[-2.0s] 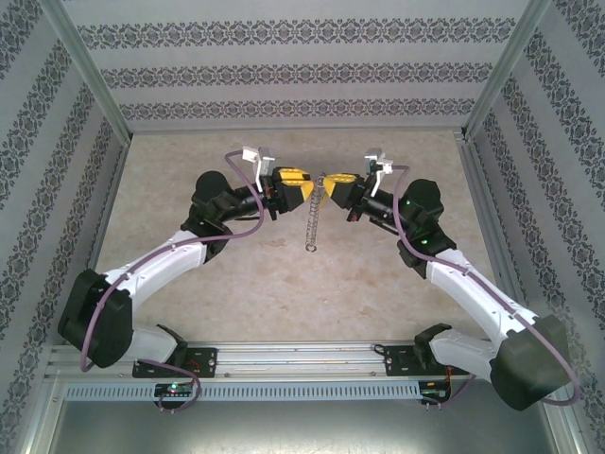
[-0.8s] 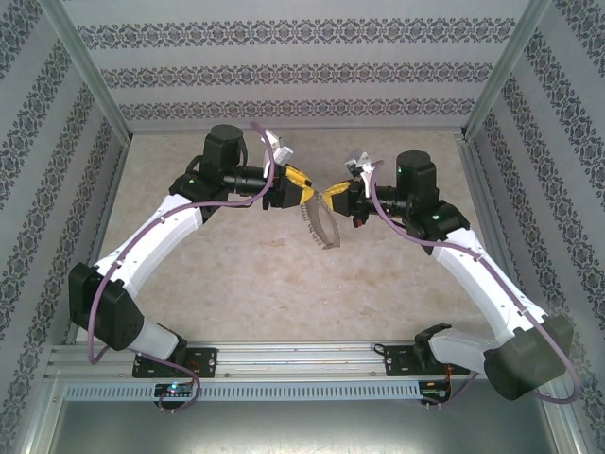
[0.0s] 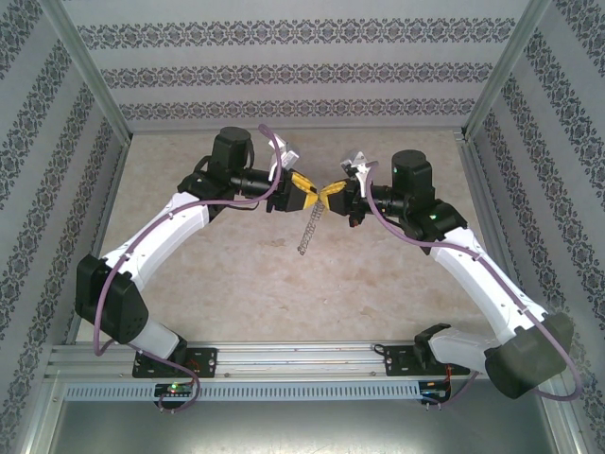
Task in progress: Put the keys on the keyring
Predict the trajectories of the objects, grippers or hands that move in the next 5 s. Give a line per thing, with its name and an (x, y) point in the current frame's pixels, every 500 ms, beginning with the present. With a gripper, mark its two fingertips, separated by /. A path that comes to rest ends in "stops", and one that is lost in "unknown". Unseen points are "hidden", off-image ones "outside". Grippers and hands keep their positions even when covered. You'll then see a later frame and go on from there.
robot's right gripper: (320, 195)/(321, 195) (320, 195)/(320, 194) (320, 196)/(321, 195) (342, 187)/(352, 177) (335, 201)/(345, 192) (325, 204)/(333, 196) (323, 199)/(323, 199) (313, 205)/(313, 204) (312, 203)/(313, 202) (321, 200)/(322, 199) (322, 200)/(323, 199)

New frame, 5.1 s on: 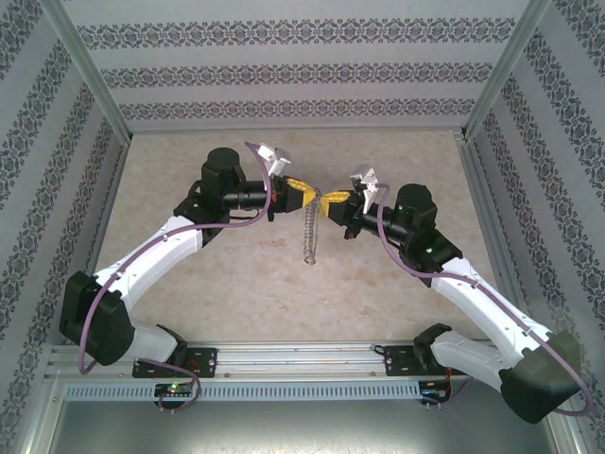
metal plate with keyrings: (312, 227) (315, 220) (315, 222) (315, 224) (325, 218) (324, 219) (324, 221) (323, 224) (324, 222) (325, 219) (325, 215)
key with yellow tag: (323, 204) (324, 204) (324, 207) (324, 209) (326, 209) (328, 209) (328, 210) (329, 212) (331, 212) stops
robot's left gripper: (314, 194)/(314, 194) (316, 194)/(316, 195) (315, 195)/(316, 198) (317, 198)/(317, 198) (309, 196)/(313, 206) (302, 198)/(308, 211) (308, 201)/(314, 218) (319, 217)/(322, 228) (327, 217)/(327, 218) (325, 212)/(325, 212) (326, 211)/(326, 212)
robot's right gripper: (322, 200)/(323, 199) (323, 199)/(323, 198) (324, 199)/(325, 198) (325, 198)/(325, 197) (328, 196)/(328, 195) (330, 196)/(330, 195) (329, 198)/(329, 198) (329, 199)/(329, 198) (330, 200)/(331, 199) (335, 207)/(335, 206) (337, 207)/(337, 206)

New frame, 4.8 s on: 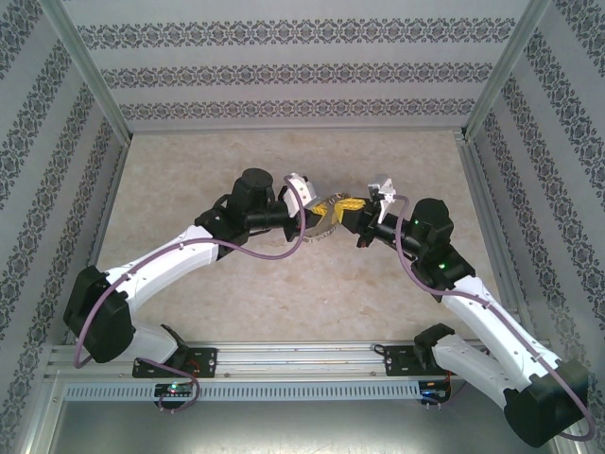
metal plate with keyrings: (325, 217) (324, 212) (322, 207) (324, 206) (329, 205) (334, 210) (334, 218) (332, 220) stops
robot's left gripper: (325, 211)/(326, 211) (324, 206)/(324, 207) (323, 204)/(323, 204) (324, 203)/(324, 204) (327, 203)/(327, 204) (336, 203)/(336, 203) (333, 212)/(334, 212) stops
robot's right gripper: (336, 206)/(336, 206) (340, 211)/(348, 203) (343, 210)/(354, 199) (323, 219)/(337, 205) (331, 213)/(344, 201) (348, 207)/(359, 197) (347, 219)/(360, 207) (350, 207)/(359, 201) (348, 201)/(353, 198) (343, 201)/(348, 199) (338, 197)/(340, 196)

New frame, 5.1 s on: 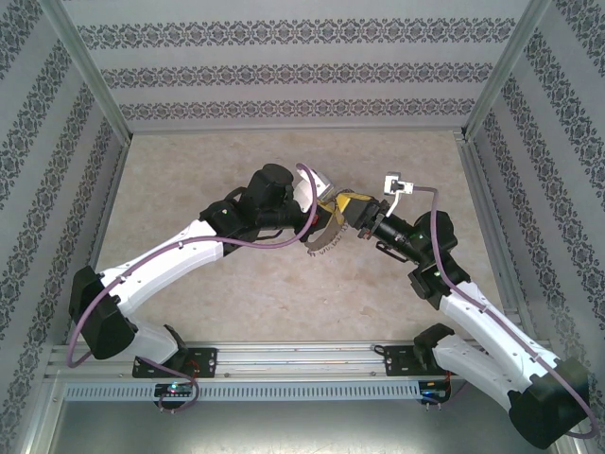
key with yellow tag: (338, 214) (338, 214) (338, 214) (337, 216) (340, 211) (341, 208) (339, 208) (335, 209) (329, 212) stops
robot's left gripper: (332, 213)/(333, 214) (332, 213)/(333, 214) (332, 215)/(332, 215) (331, 216)/(331, 217) (330, 217)/(331, 217) (320, 203)/(328, 215) (307, 186)/(312, 196) (317, 192)/(318, 200) (323, 196)/(323, 201) (325, 198)/(325, 203) (326, 193)/(325, 203)

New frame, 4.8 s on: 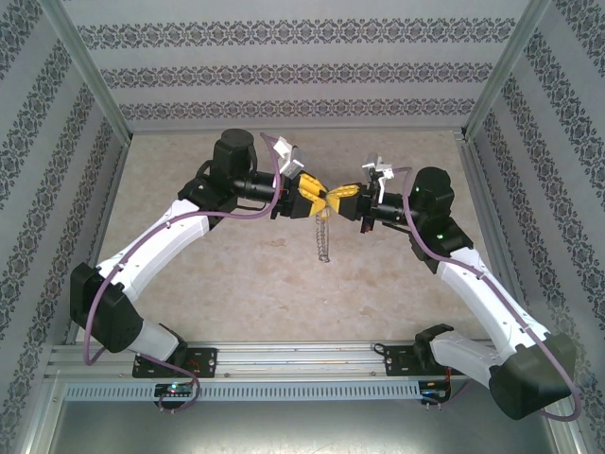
robot's left gripper: (325, 194)/(325, 204) (314, 180)/(316, 192) (316, 181)/(315, 189) (322, 192)/(322, 199) (325, 198)/(324, 201) (327, 198)/(327, 198) (327, 195)/(327, 195) (327, 194)/(327, 194) (326, 194)/(326, 195) stops
robot's right gripper: (327, 198)/(327, 198) (327, 199)/(328, 198) (327, 199)/(327, 198) (327, 197)/(327, 196) (326, 197)/(327, 196) (341, 196)/(347, 186) (332, 222)/(339, 209) (318, 221)/(325, 208) (319, 212)/(320, 212) (329, 211)/(330, 210) (325, 207)/(325, 206)

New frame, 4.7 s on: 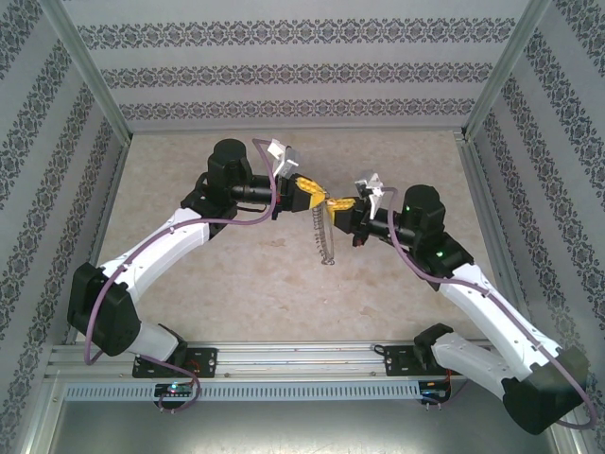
metal plate with keyrings: (324, 228) (323, 227) (322, 226) (322, 226) (324, 227) (323, 225) (321, 220) (319, 213) (316, 206) (282, 189) (292, 210)
key with yellow tag: (330, 205) (331, 203) (331, 201) (333, 199) (336, 199) (335, 199) (331, 192) (326, 184) (320, 176) (291, 169) (316, 202)
robot's left gripper: (324, 196)/(324, 196) (323, 198)/(323, 198) (322, 199)/(322, 200) (321, 199)/(321, 199) (323, 199)/(323, 199) (323, 199)/(323, 199) (322, 200)/(322, 201) (310, 193)/(314, 208) (274, 172)/(296, 194) (243, 162)/(273, 176) (244, 166)/(274, 179)
robot's right gripper: (326, 209)/(327, 208) (329, 205)/(329, 204) (328, 204)/(329, 203) (326, 203)/(326, 203) (333, 202)/(334, 201) (327, 203)/(327, 203) (331, 201)/(331, 200) (331, 189)/(332, 188) (324, 184)/(325, 183) (287, 168)/(288, 168) (317, 205)/(317, 205)

